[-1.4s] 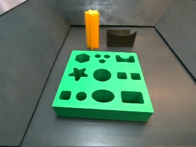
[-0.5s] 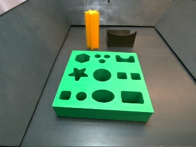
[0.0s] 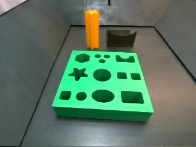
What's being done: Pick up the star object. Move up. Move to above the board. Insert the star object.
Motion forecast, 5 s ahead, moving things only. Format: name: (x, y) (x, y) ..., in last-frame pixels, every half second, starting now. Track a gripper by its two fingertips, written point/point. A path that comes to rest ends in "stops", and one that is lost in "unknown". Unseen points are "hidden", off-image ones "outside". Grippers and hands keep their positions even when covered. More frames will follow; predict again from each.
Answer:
orange star peg: (92, 30) (92, 30) (92, 30) (92, 30) (92, 30) (92, 29) (91, 30) (91, 28) (90, 18) (88, 8) (88, 5)
gripper: (109, 6)/(87, 7) (100, 17)/(80, 20) (103, 20)/(84, 24) (105, 21)/(87, 25) (103, 23)/(85, 26) (98, 24)/(90, 26) (98, 25)/(89, 27) (97, 23)/(89, 25) (98, 12)/(89, 14) outside outside

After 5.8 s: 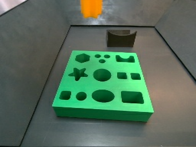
orange star peg: (91, 3) (93, 3) (92, 3) (92, 4) (91, 4) (91, 4) (87, 8) (84, 20) (82, 32) (80, 39) (77, 43)
gripper: outside outside outside outside outside outside outside (93, 5)/(74, 3) (89, 27)/(72, 24) (86, 37)/(71, 32) (81, 43)/(67, 38)

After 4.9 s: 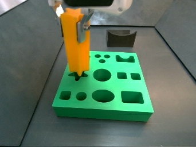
orange star peg: (77, 42) (76, 46) (74, 48) (74, 50) (74, 54) (75, 57) (75, 60) (76, 60) (76, 60) stops
green shape-sorting board: (103, 83) (103, 83) (103, 83) (103, 83) (102, 82) (102, 80) (102, 78) (102, 79) (103, 80) stops
gripper: (82, 41)/(68, 37) (79, 48)/(66, 43) (78, 49)/(66, 43) (77, 52)/(67, 45) (76, 56)/(66, 50) (79, 61)/(68, 56) (79, 62)/(68, 58) (79, 62)/(70, 57) (79, 62)/(70, 57) (78, 63)/(70, 57) (80, 62)/(71, 56)

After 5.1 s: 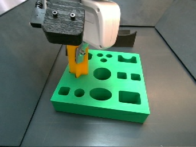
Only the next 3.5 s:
gripper: (80, 62)/(71, 56) (80, 62)/(71, 56) (80, 62)/(71, 56) (81, 62)/(71, 56) (79, 62)/(71, 56) (81, 63)/(72, 57) (80, 64)/(71, 58) (76, 65)/(67, 59)

